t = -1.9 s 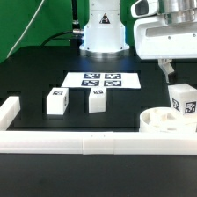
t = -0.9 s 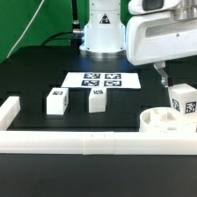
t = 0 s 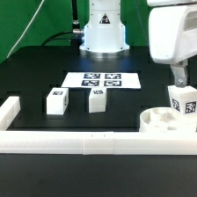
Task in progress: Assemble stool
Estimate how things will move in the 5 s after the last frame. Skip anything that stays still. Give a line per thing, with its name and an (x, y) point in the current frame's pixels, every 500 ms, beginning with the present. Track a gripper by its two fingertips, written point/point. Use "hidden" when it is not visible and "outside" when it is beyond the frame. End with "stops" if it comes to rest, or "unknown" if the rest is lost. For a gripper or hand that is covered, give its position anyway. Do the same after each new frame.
white stool leg: (183, 104) (183, 104) (183, 104) (183, 104) (183, 105) (181, 104) (184, 104) (186, 103) (188, 104) stops
gripper: (183, 85)/outside (193, 95)/(192, 84) (195, 97)/(182, 87) (191, 95)/(181, 89) (189, 95)/(181, 90) (180, 94)/(185, 89) (178, 94)/(189, 90) (177, 92)/(195, 91) (181, 91)/outside (176, 88)/outside (176, 82)/outside

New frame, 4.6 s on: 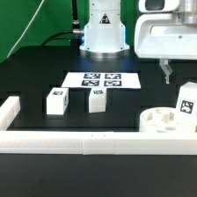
round white stool seat: (168, 124) (168, 124) (168, 124) (168, 124) (168, 124) (168, 124) (168, 124) (167, 123) (165, 123) (164, 121) (162, 118)
gripper: (175, 85)/outside (176, 82)/outside (181, 85)/outside (187, 87)/outside (192, 88)/(195, 78) outside/(186, 79) outside/(177, 81) outside/(173, 87) (194, 94)/(178, 89) (190, 94)/(181, 88) (184, 93)/(184, 88)

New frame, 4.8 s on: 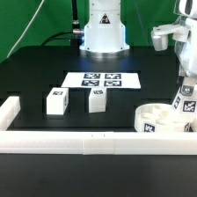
round white stool seat: (163, 119) (162, 116) (162, 113) (162, 111) (162, 113) (163, 116) stops
white stool leg: (186, 103) (184, 102) (182, 102) stops
gripper: (185, 93)/(182, 87) (179, 89)/(185, 84) (176, 91)/(190, 87) (173, 89)/(191, 90) (164, 84)/(195, 85) (153, 69)/(186, 70) (145, 72)/(180, 72) (102, 78)/(137, 79) (95, 80)/(131, 80) (89, 82)/(125, 84) (79, 95)/(112, 96)

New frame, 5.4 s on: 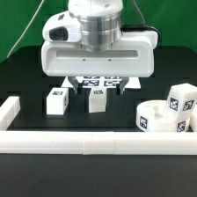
white stool leg: (98, 99) (98, 99) (98, 99) hidden hidden hidden hidden (115, 78) (120, 76) (124, 78) (129, 77)
gripper: (82, 93)/(115, 93) (83, 94)/(115, 93) (83, 91)/(114, 91) (83, 98)/(113, 98) (84, 101)/(112, 101) (91, 101)/(106, 100) (103, 76)/(119, 76) (106, 84)/(123, 84) (112, 76)/(129, 76) (116, 75)/(134, 75) (122, 69)/(140, 69)

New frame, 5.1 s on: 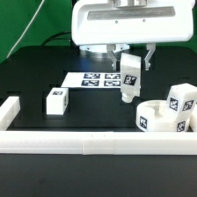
white stool leg: (181, 102) (181, 102) (181, 102) (181, 102) (181, 102) (181, 102) (181, 102) (179, 102) (177, 103) stops
white stool leg: (130, 77) (134, 77) (144, 75) (151, 76) (150, 80) (150, 84) (149, 87) (147, 89) (145, 91) stops
gripper: (121, 70)/(140, 69) (127, 68)/(146, 66) (130, 69)/(149, 67) (141, 68)/(160, 66) (137, 75)/(156, 73) (137, 78)/(156, 76) (138, 80)/(157, 78) (137, 84)/(155, 82) (131, 86)/(155, 84) (125, 82)/(162, 79) (128, 72)/(166, 67)

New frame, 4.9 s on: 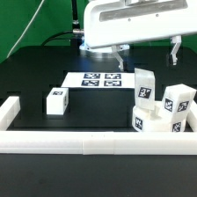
white stool leg: (145, 91) (145, 91) (145, 91) (145, 91) (145, 91) (145, 91) (145, 91) (134, 95) (134, 96) stops
gripper: (128, 71)/(166, 66) (129, 73)/(167, 68) (129, 73)/(165, 67) (128, 75)/(163, 67) (132, 79)/(156, 69) (141, 82)/(148, 72) (150, 81)/(150, 72) (149, 85)/(149, 77) (144, 81)/(144, 81) (140, 80)/(140, 79) (141, 84)/(140, 77)

